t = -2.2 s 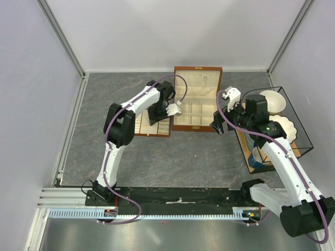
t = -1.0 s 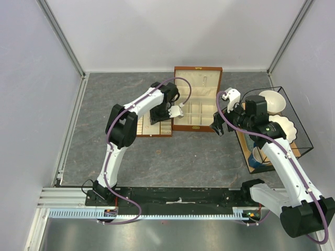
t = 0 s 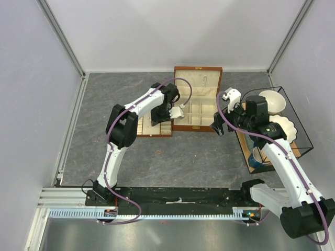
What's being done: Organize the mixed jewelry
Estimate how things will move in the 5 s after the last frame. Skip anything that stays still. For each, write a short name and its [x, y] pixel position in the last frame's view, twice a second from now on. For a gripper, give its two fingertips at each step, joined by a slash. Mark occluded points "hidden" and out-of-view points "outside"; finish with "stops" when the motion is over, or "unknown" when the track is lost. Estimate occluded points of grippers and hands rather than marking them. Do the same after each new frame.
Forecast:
robot's left gripper: [153, 124]/[154, 126] [153, 124]/[154, 126] [154, 124]/[154, 125] [154, 124]/[154, 125] [154, 124]/[154, 126] [154, 124]/[154, 125] [154, 124]/[154, 125] [154, 123]/[154, 126] [155, 121]/[155, 127] [158, 118]/[159, 125] [148, 113]/[150, 119]

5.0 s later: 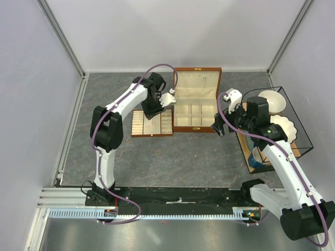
robot's left gripper: [148, 113]/[150, 119] [151, 115]/[154, 121] [151, 116]/[154, 122] [150, 117]/[153, 123] [150, 117]/[153, 123] [150, 117]/[153, 123] [150, 117]/[153, 123] [151, 117]/[154, 123] [152, 117]/[155, 123] [149, 108]/[153, 115] [119, 120]/[130, 127]

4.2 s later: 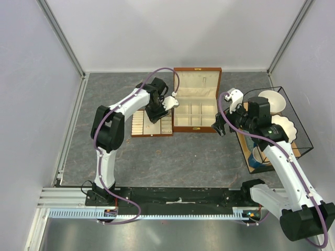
small gold ring: hidden hidden hidden [118, 139] [118, 139] [118, 139] [118, 139] [119, 133] [138, 121] [157, 110] [160, 108]
robot's left gripper: [153, 116]/[155, 123] [138, 105]/[146, 112] [116, 124]/[127, 132] [114, 132]/[119, 135] [114, 135]/[118, 137] [115, 137]/[117, 138] [117, 137]/[117, 137] [117, 132]/[117, 132] [135, 114]/[135, 114] [158, 107]/[158, 107] [159, 106]/[159, 106]
robot's right gripper: [212, 125]/[226, 115] [214, 121]/[229, 112] [213, 118]/[227, 109] [209, 120]/[223, 110] [209, 120]/[223, 110] [208, 120]/[222, 110] [208, 121]/[221, 111] [200, 122]/[213, 112] [175, 113]/[185, 104] [158, 110]/[165, 105] [159, 108]/[163, 105]

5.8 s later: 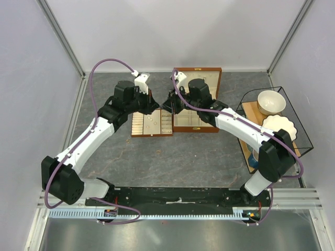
small gold ring: [160, 107] [160, 107] [160, 108] [160, 108] [161, 108] [161, 108] [161, 107] [161, 108] [159, 107] [143, 101] hidden
robot's left gripper: [159, 105]/[159, 105] [159, 105]/[159, 105] [153, 103]/[159, 105] [151, 107]/[155, 113] [156, 107]/[158, 112] [158, 106]/[158, 109] [158, 107]/[158, 108] [159, 107]/[159, 107] [157, 106]/[157, 106] [141, 100]/[141, 100] [136, 115]/[136, 115]
robot's right gripper: [161, 107]/[162, 106] [161, 106]/[161, 106] [162, 106]/[162, 106] [165, 103]/[165, 103] [162, 107]/[162, 107] [161, 108]/[161, 108] [161, 107]/[161, 107] [160, 107]/[160, 107] [160, 109]/[162, 107] [165, 111]/[169, 105] [166, 112]/[171, 107]

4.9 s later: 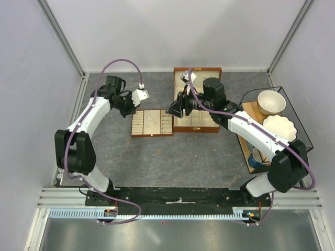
robot's left gripper: [136, 113]/[136, 113] [139, 120]/[139, 120] [137, 119]/[137, 119] [138, 119]/[138, 119] [138, 119]/[138, 119] [138, 121]/[138, 121] [138, 122]/[138, 122] [138, 121]/[138, 122] [139, 113]/[140, 120] [127, 126]/[128, 132] [127, 138]/[128, 144]
robot's right gripper: [166, 111]/[171, 106] [167, 115]/[171, 109] [168, 114]/[173, 109] [169, 114]/[173, 110] [169, 114]/[173, 109] [169, 114]/[173, 109] [169, 114]/[173, 109] [170, 113]/[174, 109] [171, 113]/[175, 108] stops

